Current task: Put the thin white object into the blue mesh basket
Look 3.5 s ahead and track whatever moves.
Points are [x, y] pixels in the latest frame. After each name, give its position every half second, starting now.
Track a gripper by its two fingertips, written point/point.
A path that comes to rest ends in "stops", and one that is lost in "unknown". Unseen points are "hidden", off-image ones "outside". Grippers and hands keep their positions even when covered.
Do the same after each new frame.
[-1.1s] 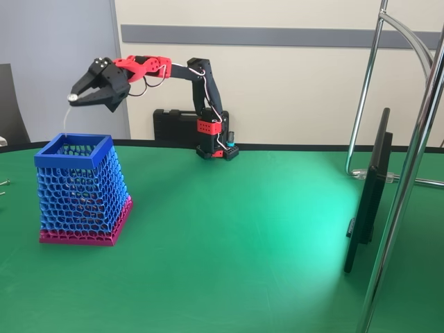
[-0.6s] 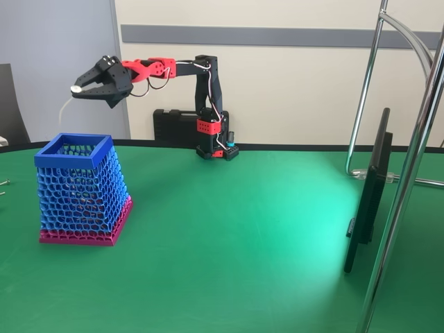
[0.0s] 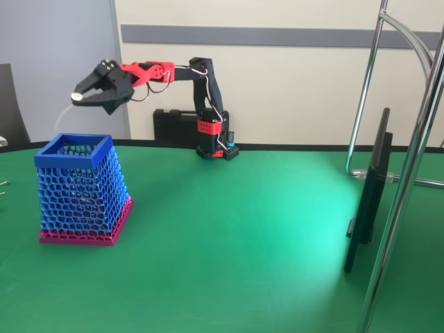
thin white plastic tube: [64, 112] [80, 135] [86, 191] [87, 202] stops
gripper: [66, 96]/[64, 94] [74, 119]/[71, 116] [76, 114]/[72, 110] [124, 116]/[120, 111] [179, 136]/[179, 135] [199, 149]/[199, 148] [204, 154]/[204, 154] [206, 160]/[206, 160]

